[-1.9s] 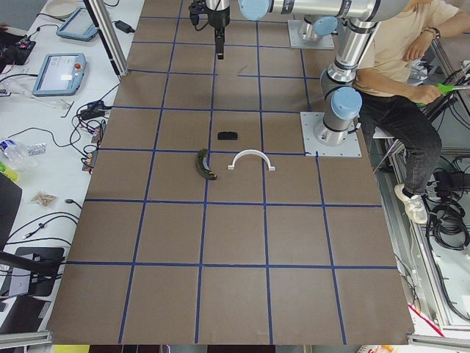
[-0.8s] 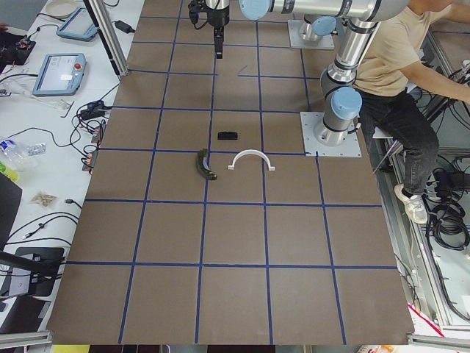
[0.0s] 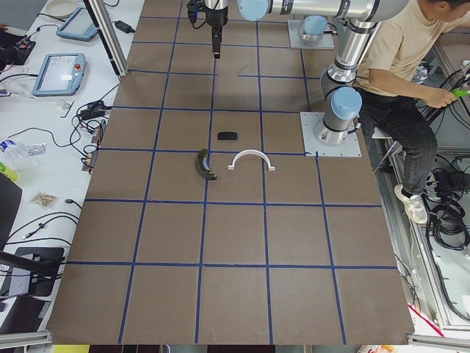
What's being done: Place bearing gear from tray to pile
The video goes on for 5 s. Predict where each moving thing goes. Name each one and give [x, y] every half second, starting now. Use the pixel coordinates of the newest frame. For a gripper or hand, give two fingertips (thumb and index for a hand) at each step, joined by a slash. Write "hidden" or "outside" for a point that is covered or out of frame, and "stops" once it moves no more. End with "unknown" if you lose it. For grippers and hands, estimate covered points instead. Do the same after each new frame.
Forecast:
green-handled reacher tool: [460, 93] [457, 97] [455, 101] [457, 103] [461, 105] hidden hidden hidden hidden hidden hidden
hand on the left: [456, 96]/[452, 102] [451, 100]/[446, 106] [446, 103]/[442, 109] [449, 105]/[444, 111] [457, 108]/[452, 114] outside outside outside outside outside outside

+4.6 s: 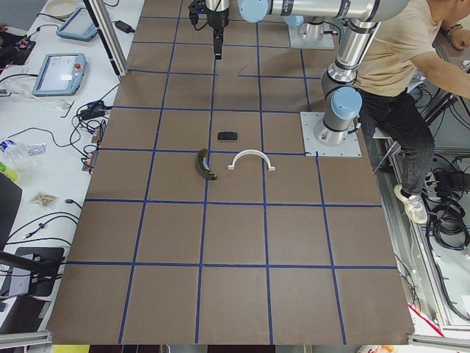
small black bearing gear: hidden hidden hidden hidden [222, 57] [223, 64] [224, 76] [222, 84] stops
robot's left gripper: [219, 60]/[219, 45] [219, 59]/[220, 44] [219, 59]/[220, 44] [218, 59]/[220, 44] [218, 59]/[219, 44] [218, 59]/[219, 44] [218, 60]/[220, 44] [218, 60]/[219, 45] [216, 60]/[218, 45] [217, 60]/[219, 46] [215, 73]/[218, 60]
robot's right gripper: outside outside outside [212, 8]/[212, 6] [218, 42]/[219, 40] [227, 68]/[228, 66] [227, 72]/[228, 68] [217, 50]/[218, 40] [215, 12]/[212, 2] outside outside

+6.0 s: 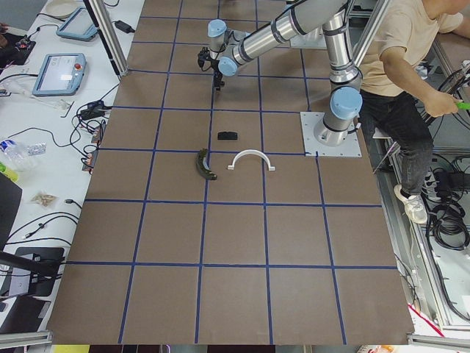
small black bearing gear: [222, 84] [221, 83] [220, 83] [218, 87] [215, 106] [223, 128] [235, 138] [241, 142] stops
small black bearing gear: hidden hidden hidden hidden hidden hidden [212, 17] [219, 37] [231, 68] hidden hidden
robot's left gripper: [218, 90]/[220, 78] [221, 90]/[223, 80] [221, 86]/[222, 83] [217, 86]/[218, 83] [215, 106]/[215, 103] [225, 135]/[226, 131] [239, 144]/[239, 139] [240, 146]/[241, 139] [232, 147]/[234, 131] [222, 132]/[224, 117] [222, 110]/[221, 95]
robot's right gripper: outside outside outside outside outside outside [211, 7]/[211, 4] [220, 42]/[220, 39] [232, 72]/[232, 69] [235, 77]/[235, 74] [223, 66]/[225, 57]

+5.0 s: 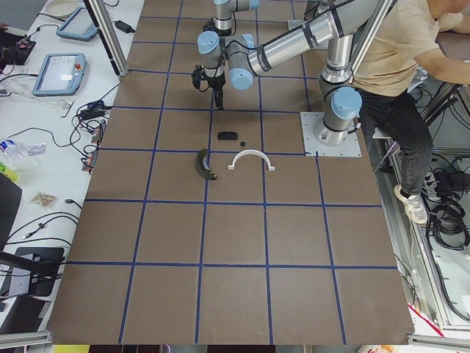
small black bearing gear: hidden [234, 82] [234, 82] [231, 84] [226, 86] [220, 89] [218, 119] [218, 140] [223, 144] stops
robot's left gripper: [221, 110]/[221, 96] [225, 90]/[224, 77] [231, 85]/[231, 73] [234, 87]/[234, 77] [232, 83]/[232, 80] [221, 92]/[221, 89] [216, 127]/[218, 123] [221, 144]/[223, 140] [226, 147]/[227, 143] [225, 147]/[226, 139] [217, 132]/[221, 117]
robot's right gripper: [223, 66]/[225, 57] [217, 24]/[217, 15] outside outside outside stops

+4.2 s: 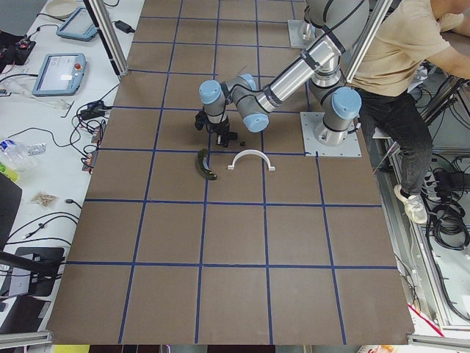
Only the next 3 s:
robot's left gripper: [226, 147]/[227, 143] [223, 147]/[225, 135] [216, 115]/[219, 99] [220, 58]/[223, 43] [215, 53]/[219, 39] [217, 54]/[220, 39] [223, 52]/[225, 37]

